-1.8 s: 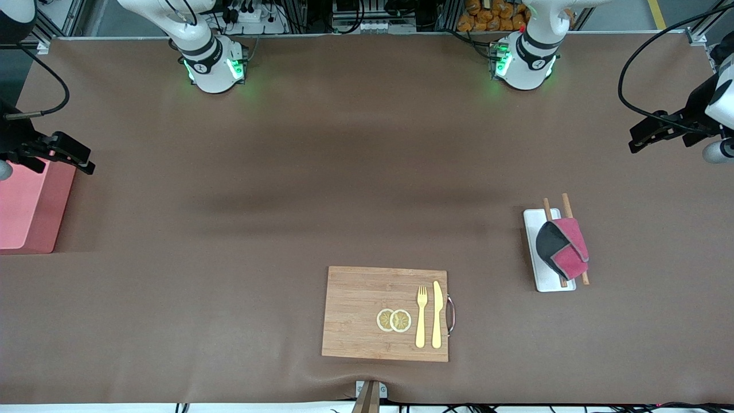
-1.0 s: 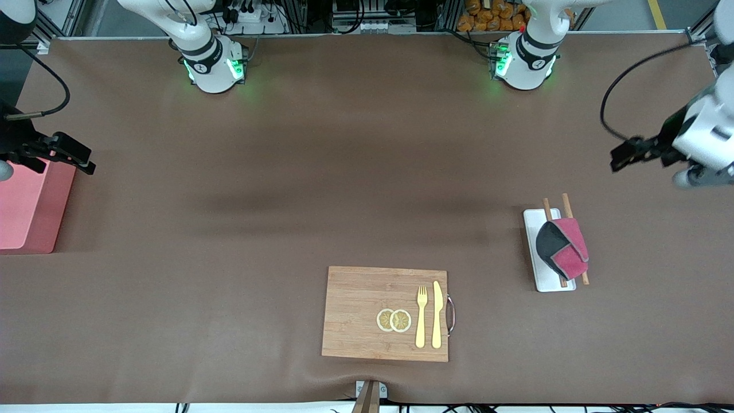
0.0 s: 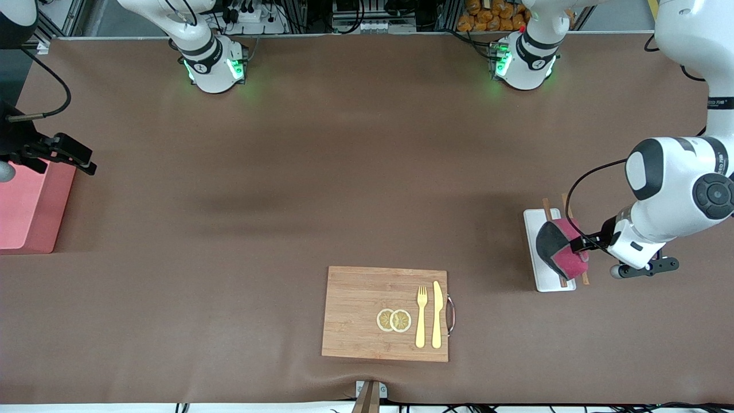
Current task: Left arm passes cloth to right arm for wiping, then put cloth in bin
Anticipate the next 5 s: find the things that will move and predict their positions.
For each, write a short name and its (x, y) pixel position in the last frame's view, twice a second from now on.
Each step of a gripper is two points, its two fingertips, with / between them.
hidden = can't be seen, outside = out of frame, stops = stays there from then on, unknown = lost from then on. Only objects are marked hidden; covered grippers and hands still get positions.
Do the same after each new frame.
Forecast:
pink and grey cloth: (563, 248) (563, 248) (563, 248) (563, 248) (565, 249) (539, 237) (449, 208) (349, 190) (288, 184) (270, 188) (266, 185)
robot's left gripper: (574, 250)/(602, 245) (573, 252)/(595, 248) (575, 253)/(589, 250) (579, 252)/(584, 251) (579, 254)/(580, 254) (558, 239)/(559, 239) (453, 206)/(454, 206) (357, 189)/(358, 189) (294, 181)/(295, 181) (277, 187)/(278, 187) (270, 184)/(271, 183)
robot's right gripper: (47, 170)/(92, 171) (48, 170)/(93, 171) (49, 170)/(94, 172) (50, 171)/(95, 172) (50, 172)/(95, 173) (38, 171)/(84, 170) (69, 147)/(106, 161) (132, 142)/(161, 166) (210, 142)/(228, 175) (234, 155)/(248, 191) (256, 151)/(268, 188)

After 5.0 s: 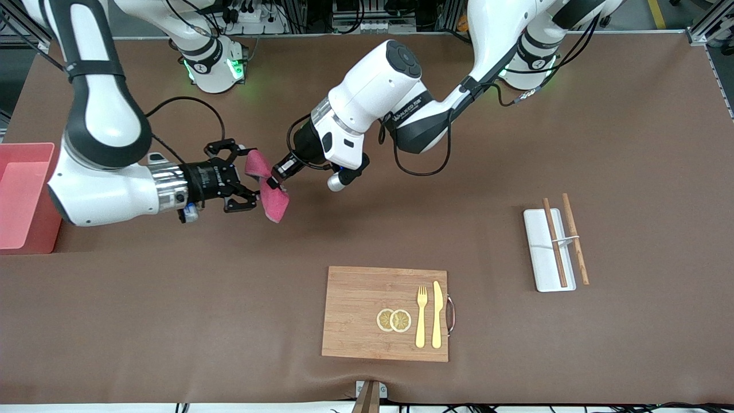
pink and grey cloth: (266, 185) (267, 183) (269, 181) (274, 181) (286, 202) (242, 213) (143, 219) (145, 224) (155, 229) (208, 226) (273, 214)
robot's left gripper: (270, 184)/(270, 183) (269, 184)/(270, 184) (268, 192)/(279, 184) (338, 213)/(368, 195) (472, 233)/(510, 221) (567, 219)/(612, 217) (609, 177)/(659, 177) (610, 166)/(660, 165) (610, 160)/(660, 160) (610, 158)/(660, 154) (607, 157)/(657, 153)
robot's right gripper: (257, 151)/(270, 188) (282, 164)/(285, 174) (282, 169)/(283, 172) (275, 172)/(276, 174) (280, 197)/(282, 199) (237, 214)/(239, 214) (134, 224)/(136, 223) (83, 231)/(86, 229) (138, 235)/(140, 234) (191, 231)/(193, 231) (274, 215)/(277, 214)

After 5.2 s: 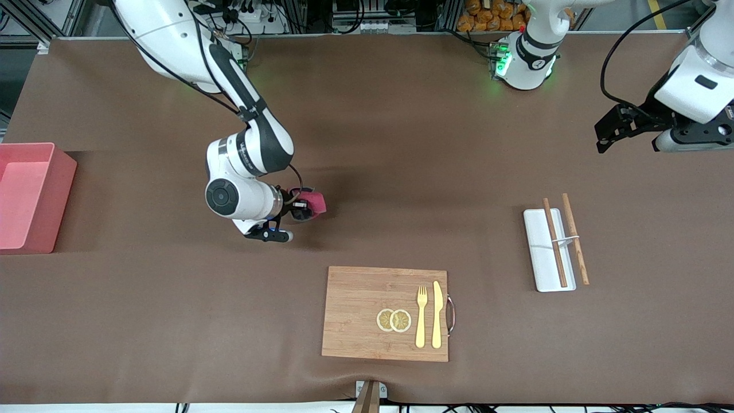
pink and grey cloth: (307, 204) (206, 198) (104, 191) (7, 185) (12, 195) (15, 201) stops
robot's left gripper: (601, 150)/(652, 148) (600, 148)/(651, 146) (597, 151)/(646, 147) (599, 155)/(645, 146) (601, 155)/(647, 146) (605, 155)/(651, 147) (617, 156)/(663, 147) (613, 156)/(659, 147) (612, 155)/(659, 147) stops
robot's right gripper: (296, 205)/(298, 205) (229, 211)/(232, 211) (85, 207)/(88, 206) outside outside outside/(6, 204) outside outside/(13, 198) (42, 201)/(80, 195) (113, 176)/(152, 183) (65, 180)/(107, 182)

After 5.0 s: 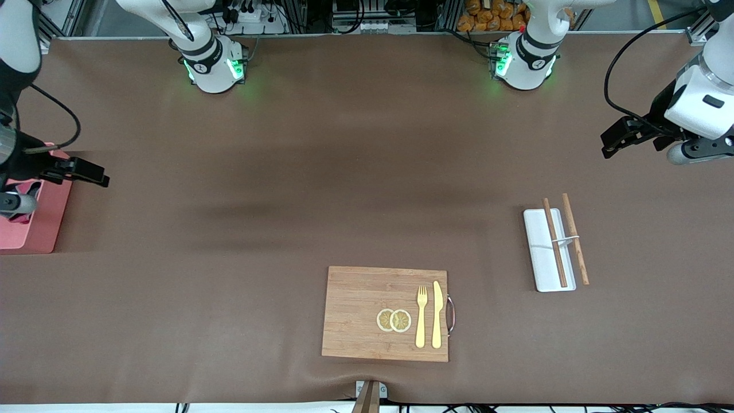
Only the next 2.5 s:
robot's right gripper: (63, 180)/(106, 182) (58, 170)/(103, 173) (50, 168)/(95, 171) (58, 172)/(101, 175) stops

